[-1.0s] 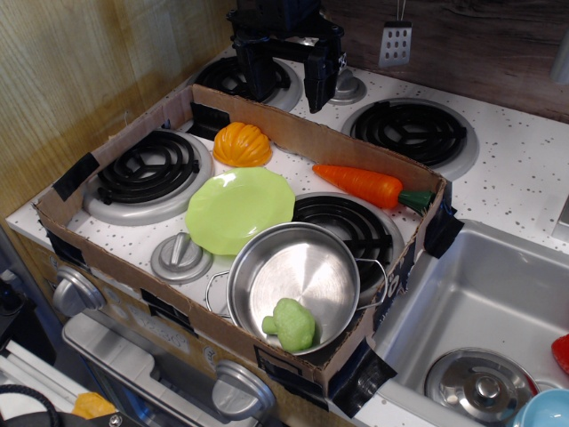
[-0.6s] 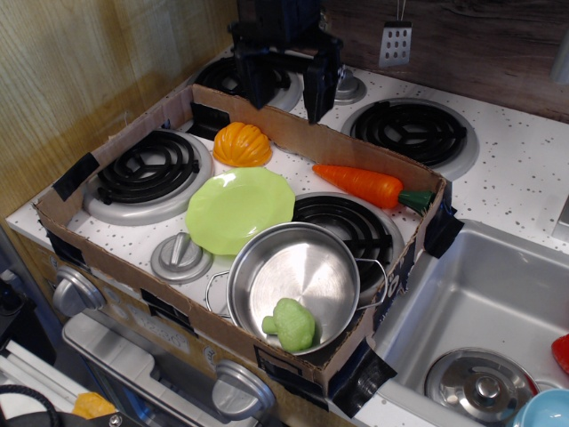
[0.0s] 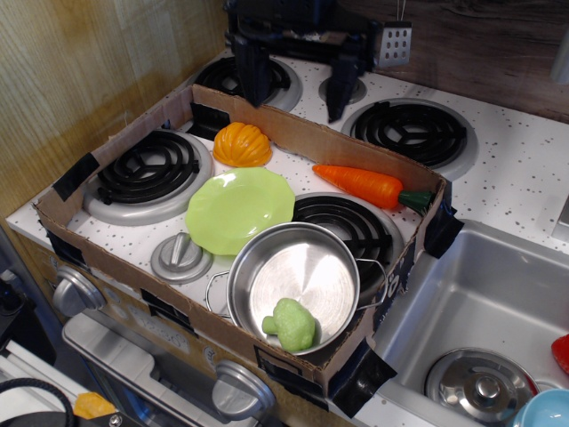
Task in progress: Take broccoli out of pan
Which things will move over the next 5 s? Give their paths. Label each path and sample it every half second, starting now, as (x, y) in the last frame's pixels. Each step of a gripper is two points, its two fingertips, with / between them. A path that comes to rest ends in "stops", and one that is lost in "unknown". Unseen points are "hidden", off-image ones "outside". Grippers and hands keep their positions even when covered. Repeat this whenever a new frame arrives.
green toy broccoli: (291, 325) (291, 325) (291, 325) (291, 325) (294, 326) (296, 328) (300, 327) (309, 313) (319, 292) (242, 170) (147, 190)
black robot gripper: (256, 107)/(333, 121) (251, 185)/(336, 186) (256, 248)/(341, 238) (266, 290)/(347, 274) (261, 317)/(343, 299) (261, 343)/(342, 322) (268, 348)/(345, 327) (281, 330)/(347, 311) (298, 301)/(347, 286) (220, 178)/(272, 167) (124, 191)/(178, 187)

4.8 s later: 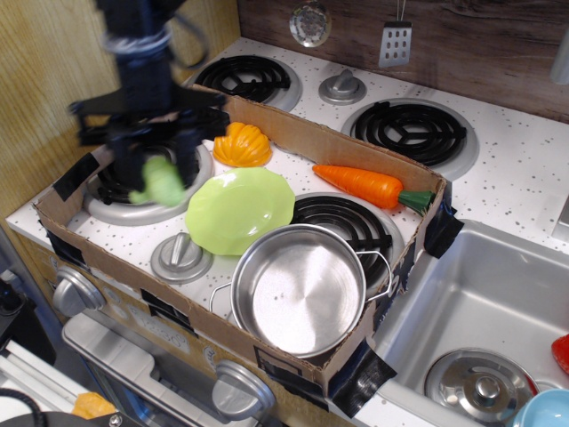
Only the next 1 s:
green toy broccoli: (159, 182) (128, 201) (98, 219)
black robot gripper: (136, 190)/(188, 186) (106, 193)/(163, 188) (77, 195)/(138, 190)

